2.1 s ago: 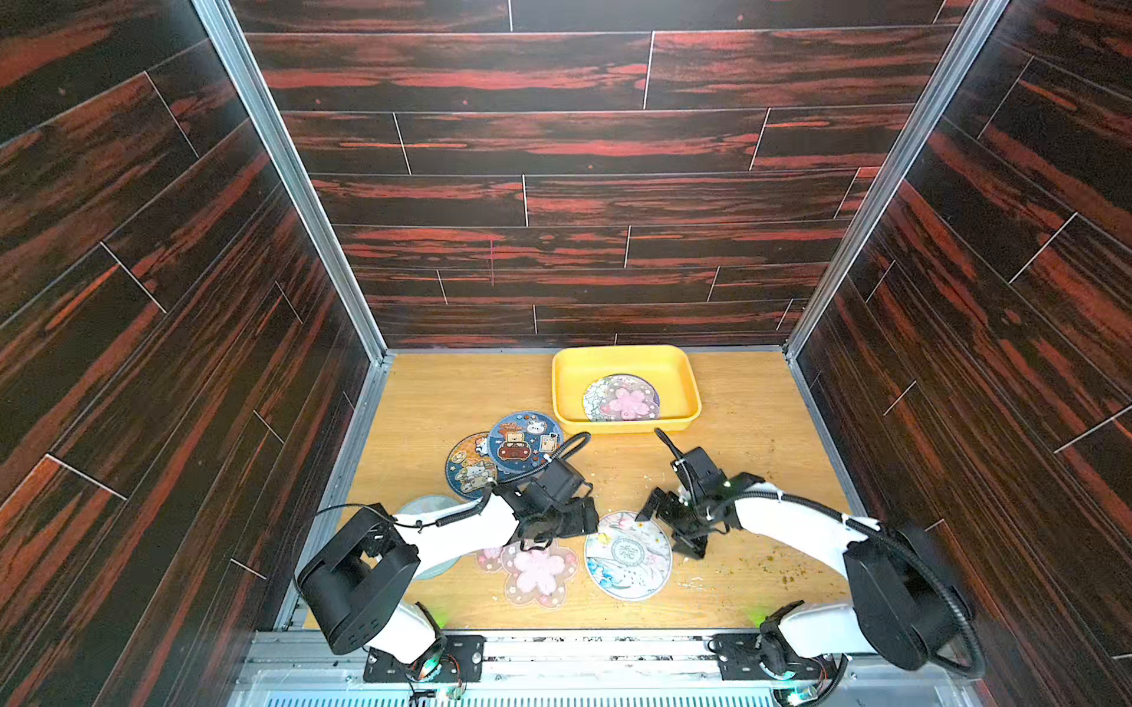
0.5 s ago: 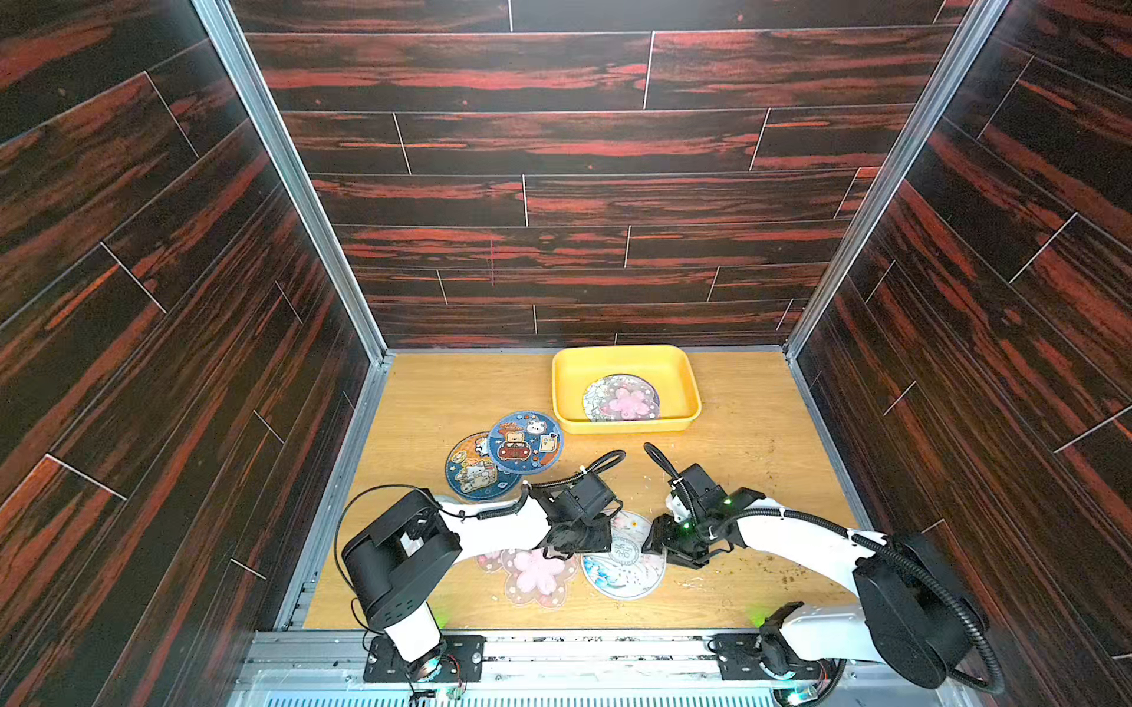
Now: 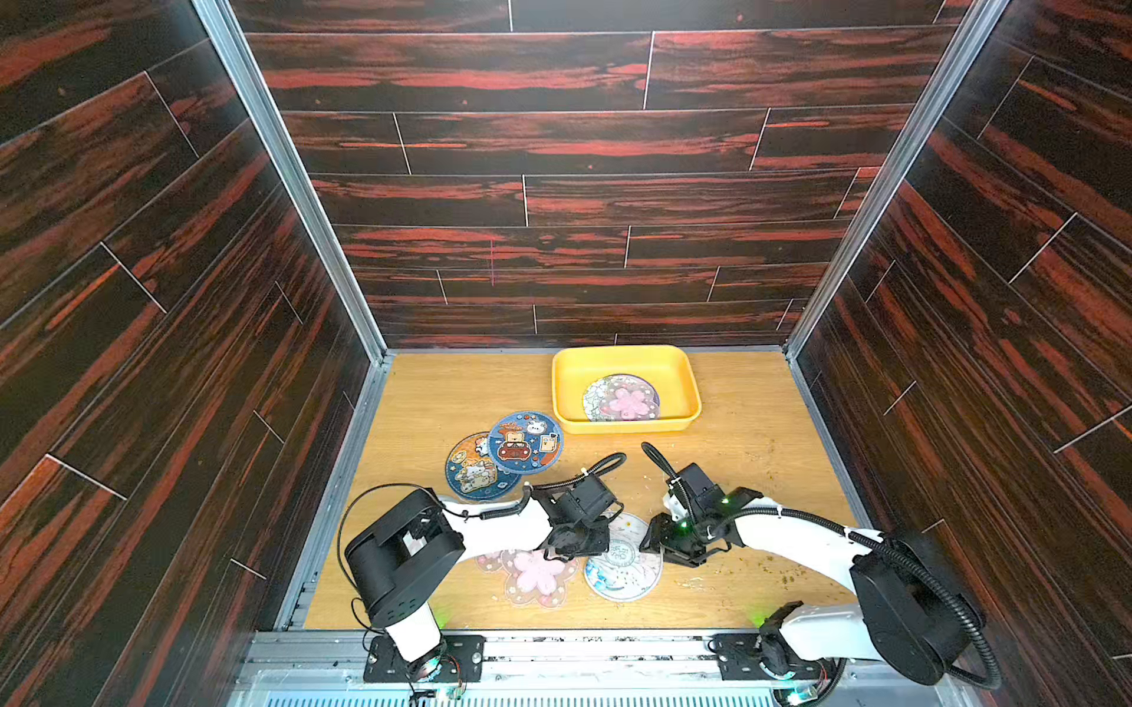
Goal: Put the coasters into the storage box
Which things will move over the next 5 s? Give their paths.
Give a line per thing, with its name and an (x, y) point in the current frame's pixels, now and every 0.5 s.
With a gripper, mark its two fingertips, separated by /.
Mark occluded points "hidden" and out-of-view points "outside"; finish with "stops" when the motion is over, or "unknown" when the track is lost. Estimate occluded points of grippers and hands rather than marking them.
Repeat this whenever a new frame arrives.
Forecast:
white patterned round coaster: (623, 557) (617, 506) (621, 442) (633, 384) (617, 392) stops
robot's left gripper: (596, 546)/(603, 545) (601, 519)/(604, 519) (619, 415)/(621, 415) (633, 362)/(636, 361) (615, 373)/(617, 372) (580, 397)/(600, 392) (563, 399)/(591, 390) (525, 459)/(558, 447) (485, 540)/(523, 523) (488, 580)/(526, 562) (521, 566)/(557, 550)
robot's right gripper: (640, 550)/(663, 559) (639, 529)/(671, 544) (642, 504)/(675, 522) (646, 493)/(679, 512) (649, 484)/(681, 504) (647, 480)/(679, 501) (641, 479)/(673, 498) (635, 482)/(666, 498) (623, 489)/(655, 502) (615, 495)/(648, 506) (616, 500)/(648, 511)

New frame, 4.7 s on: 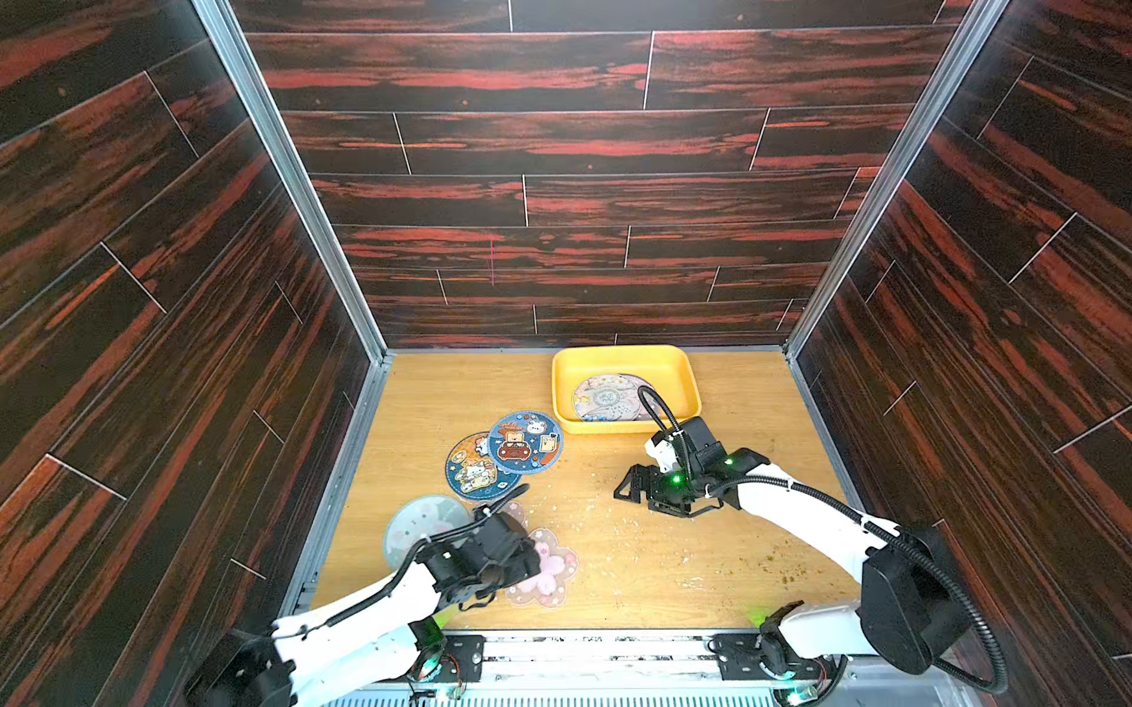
pink flower coaster: (540, 567) (568, 569) (578, 573) (586, 573) (587, 573) (587, 574) (587, 574) (594, 550) (612, 490) (626, 410) (618, 389)
robot's left gripper: (501, 577)/(538, 560) (538, 559)/(575, 545) (526, 570)/(561, 559) (542, 576)/(574, 567) (546, 576)/(575, 568) (546, 576)/(574, 568) (542, 577)/(573, 569) (518, 571)/(555, 559) (517, 553)/(553, 539) (520, 546)/(557, 533) (520, 544)/(557, 530)
robot's right gripper: (615, 496)/(647, 506) (616, 507)/(649, 518) (601, 543)/(632, 547) (593, 560)/(623, 562) (589, 559)/(615, 561) (605, 563)/(607, 563) (604, 561)/(606, 562) (615, 537)/(616, 537) (631, 479)/(632, 479) (646, 401)/(647, 401) (632, 371)/(633, 372)

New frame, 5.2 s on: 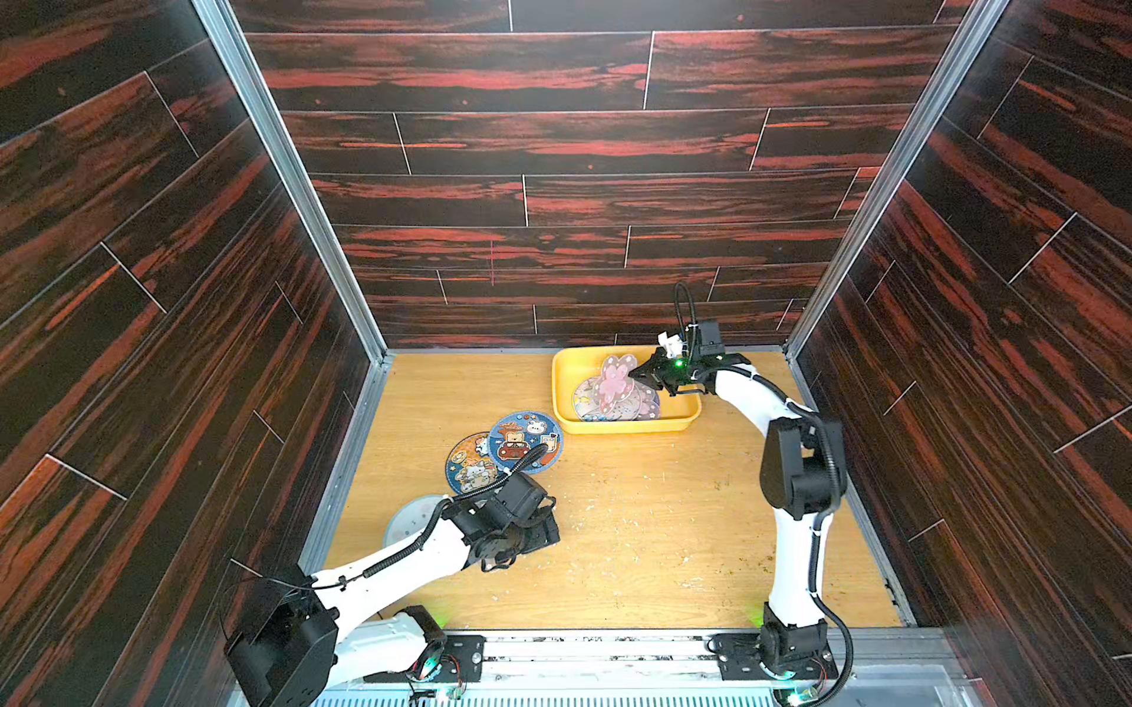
pink flower coaster: (615, 382) (623, 389) (628, 401) stops
pink flower coaster: hidden hidden (499, 536) (499, 536) (499, 536) (500, 537) (503, 553) (504, 557) (508, 556) (516, 555) (548, 561)
robot's left gripper: (519, 544)/(556, 529) (518, 543)/(554, 528) (507, 541)/(544, 525) (478, 519)/(514, 502) (466, 505)/(499, 492) (473, 508)/(504, 496) (499, 515)/(531, 502) (480, 524)/(519, 508) (460, 568)/(500, 549) (486, 552)/(524, 534) (531, 545)/(570, 531)
robot's right gripper: (631, 373)/(631, 374) (640, 380)/(641, 380) (643, 381)/(662, 389) (639, 396)/(664, 405) (634, 421)/(660, 430) (636, 420)/(663, 430) (636, 420)/(664, 430) (624, 437)/(652, 445) (597, 463)/(621, 470) (597, 468)/(622, 475) (593, 508)/(619, 514)

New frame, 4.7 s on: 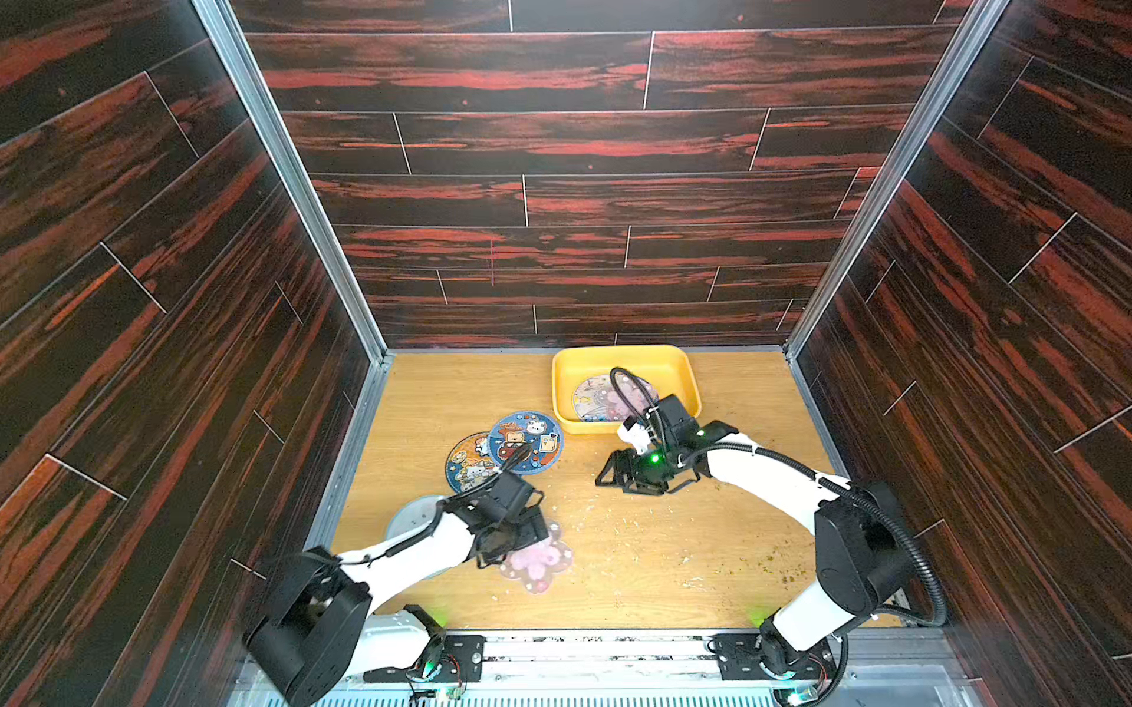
pink flower coaster: (536, 557) (559, 564) (569, 569) (576, 571) (577, 568) (577, 566) (585, 553) (604, 487) (616, 402) (610, 386) (611, 396)
robot's left gripper: (506, 546)/(544, 529) (537, 552)/(576, 539) (530, 560)/(568, 548) (541, 563)/(574, 554) (542, 564)/(574, 555) (542, 564)/(573, 555) (529, 571)/(564, 562) (507, 552)/(546, 538) (507, 548)/(546, 533) stops
robot's right gripper: (597, 483)/(622, 490) (594, 533)/(622, 538) (593, 559)/(623, 564) (592, 570)/(619, 572) (587, 566)/(614, 569) (587, 563)/(605, 565) (597, 558)/(603, 559) (618, 492)/(622, 493) (631, 400)/(634, 401) (618, 382)/(620, 383) (629, 396)/(639, 400)

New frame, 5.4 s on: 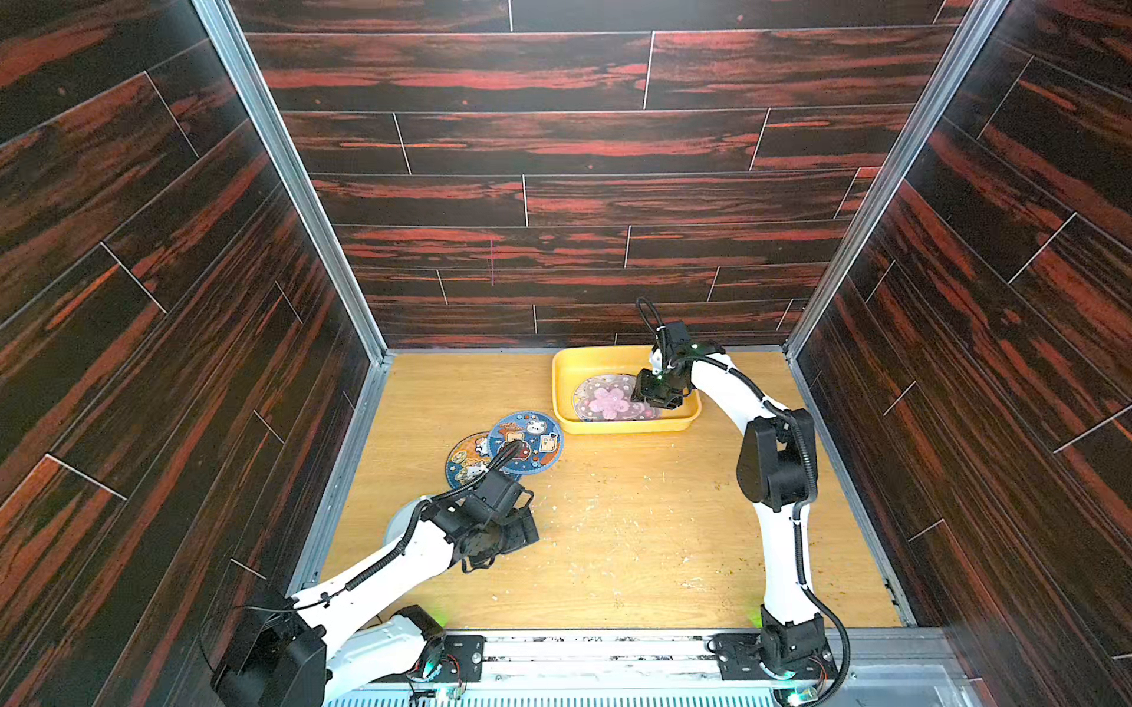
pale green bunny coaster: (426, 536) (426, 536) (426, 536) (426, 536) (427, 536) (435, 535) (439, 534) (435, 534) (435, 534) (442, 536) (454, 539)
robot's left gripper: (493, 548)/(533, 530) (443, 537)/(479, 513) (390, 543)/(424, 511) (376, 539)/(405, 505) (383, 544)/(410, 512) (399, 539)/(427, 511) (402, 542)/(434, 512) (385, 544)/(415, 512) (386, 538)/(414, 507) (405, 538)/(437, 510) (420, 548)/(450, 524)
robot's right gripper: (633, 399)/(651, 403) (626, 414)/(652, 420) (605, 447)/(633, 452) (606, 443)/(634, 448) stops

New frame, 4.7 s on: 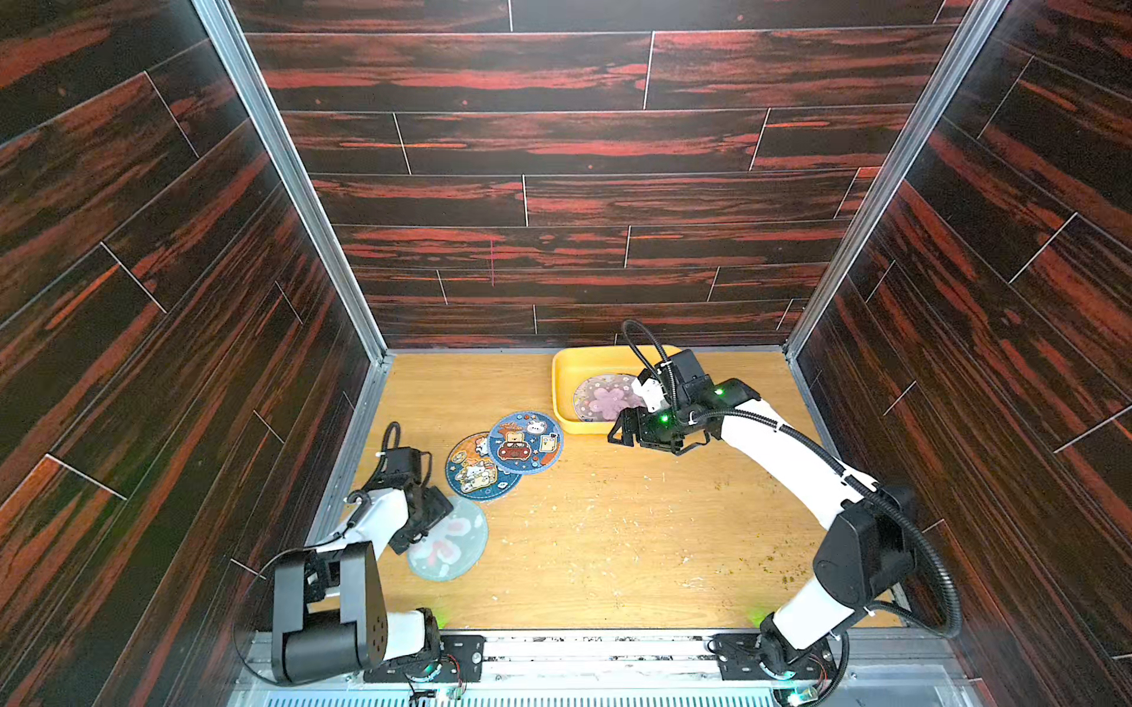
pale green bunny coaster: (446, 537) (460, 541) (467, 543) (474, 513) (529, 430) (598, 376) (609, 390) stops
robot's left gripper: (410, 540)/(443, 513) (428, 552)/(447, 536) (443, 548)/(445, 545) (459, 492)/(461, 490) (516, 407)/(518, 405) (588, 353)/(590, 352) (607, 364)/(610, 363) (578, 395)/(597, 389) (558, 388)/(587, 381) (487, 419)/(518, 409) (492, 404)/(520, 397)
robot's right gripper: (609, 439)/(639, 443) (613, 444)/(643, 449) (616, 452)/(646, 457) (617, 468)/(646, 474) (627, 468)/(655, 477) (637, 462)/(665, 473) (640, 462)/(668, 474) (641, 461)/(669, 474) (640, 462)/(667, 474) (635, 460)/(662, 472) (629, 457)/(656, 469)

